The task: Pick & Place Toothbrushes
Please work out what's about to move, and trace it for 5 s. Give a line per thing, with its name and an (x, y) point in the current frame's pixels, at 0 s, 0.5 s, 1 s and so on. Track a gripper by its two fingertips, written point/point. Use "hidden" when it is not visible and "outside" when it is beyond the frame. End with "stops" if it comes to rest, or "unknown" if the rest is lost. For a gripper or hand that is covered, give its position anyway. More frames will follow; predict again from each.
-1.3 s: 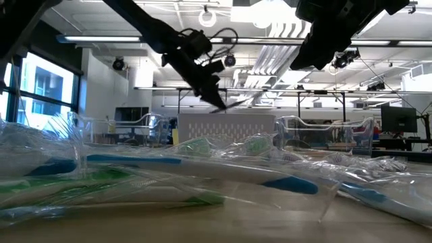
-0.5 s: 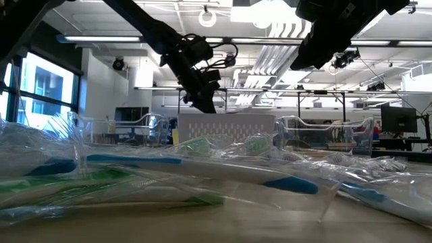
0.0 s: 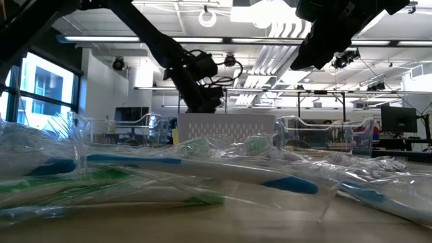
robot's left gripper: (214, 135)/(214, 135) (213, 137)/(214, 137) (212, 137)/(214, 138) (222, 131)/(222, 131) (220, 112)/(220, 112) (213, 107)/(213, 107) (220, 97)/(220, 97) (227, 92)/(227, 92) (234, 80)/(234, 80) (202, 74)/(202, 74) (158, 38)/(158, 38)

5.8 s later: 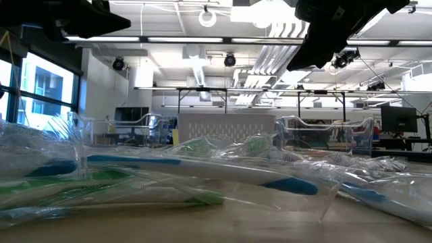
robot's left gripper: (130, 23)/(130, 23) (131, 24)/(131, 24) (128, 21)/(128, 21) (130, 25)/(129, 25) (134, 29)/(128, 29) (138, 50)/(133, 51) (159, 69)/(154, 69) (151, 107)/(135, 106) (145, 146)/(129, 146) (144, 165)/(128, 166) (140, 162)/(138, 162)
robot's right gripper: (290, 68)/(290, 68) (289, 66)/(288, 66) (285, 60)/(285, 60) (281, 52)/(281, 52) (279, 50)/(279, 50) (279, 50)/(279, 50) (281, 53)/(281, 53) (287, 61)/(287, 61) (287, 61)/(287, 61) (285, 71)/(285, 71) (285, 73)/(285, 73)

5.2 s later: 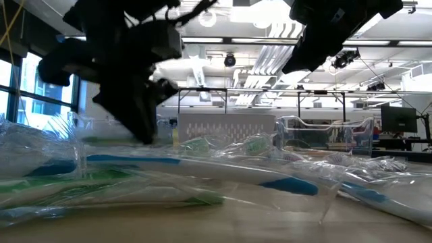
wrapped green toothbrush: (136, 141) (177, 79) (202, 70) (221, 73) (233, 92) (242, 107) hidden hidden hidden hidden hidden
robot's left gripper: (152, 140)/(151, 140) (182, 79)/(181, 79) (210, 53)/(210, 54) (227, 82)/(227, 82) (236, 107)/(236, 107) (238, 107)/(238, 109) (243, 98)/(244, 99) (244, 86)/(244, 88) (221, 61)/(221, 64) (191, 36)/(189, 38) (165, 22)/(161, 24)
robot's right gripper: (286, 71)/(285, 71) (289, 51)/(289, 51) (293, 47)/(293, 48) (298, 41)/(298, 41) (300, 44)/(300, 44) (303, 47)/(303, 47) (303, 47)/(303, 47) (303, 47)/(303, 47) (303, 47)/(303, 47) (301, 46)/(301, 46) (300, 44)/(299, 44)

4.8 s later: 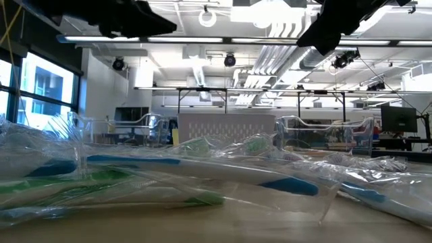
robot's left gripper: (175, 27)/(172, 28) (152, 25)/(147, 26) (139, 25)/(132, 27) (138, 25)/(130, 26) (116, 57)/(102, 49) (115, 89)/(104, 82) (104, 121)/(98, 114) (103, 149)/(99, 145) (102, 158)/(98, 156) (102, 154)/(102, 154) (139, 107)/(138, 106)

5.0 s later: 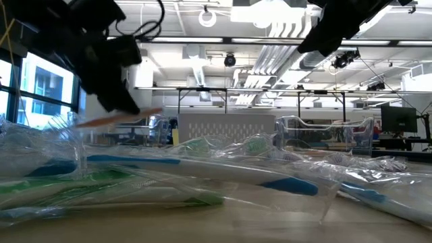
wrapped orange toothbrush: (111, 120) (140, 57) (175, 20) (198, 8) (201, 7) (207, 9) (217, 12) (219, 9) (219, 9) (220, 11) (221, 13)
robot's left gripper: (138, 111)/(137, 110) (165, 20)/(164, 19) outside outside outside outside outside outside outside outside outside
robot's right gripper: (301, 50)/(301, 50) (292, 37)/(292, 37) (273, 2)/(273, 2) outside (219, 15)/(223, 24) (218, 6)/(219, 17) (218, 8)/(219, 18) (218, 12)/(219, 17) (218, 15)/(218, 16) (218, 15)/(218, 16) (220, 19)/(220, 20)

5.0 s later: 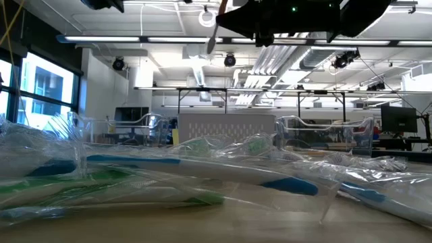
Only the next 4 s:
wrapped orange toothbrush: (221, 13) (258, 31) (287, 69) (308, 94) (316, 111) (315, 127) (313, 144) (312, 151) (312, 151)
robot's right gripper: (221, 19)/(221, 19) (260, 46)/(260, 46) (292, 83)/(292, 83) (315, 99)/(315, 99) (323, 118)/(324, 118) (325, 131)/(326, 129) (318, 127)/(322, 122) (290, 77)/(292, 77) (276, 49)/(277, 50)

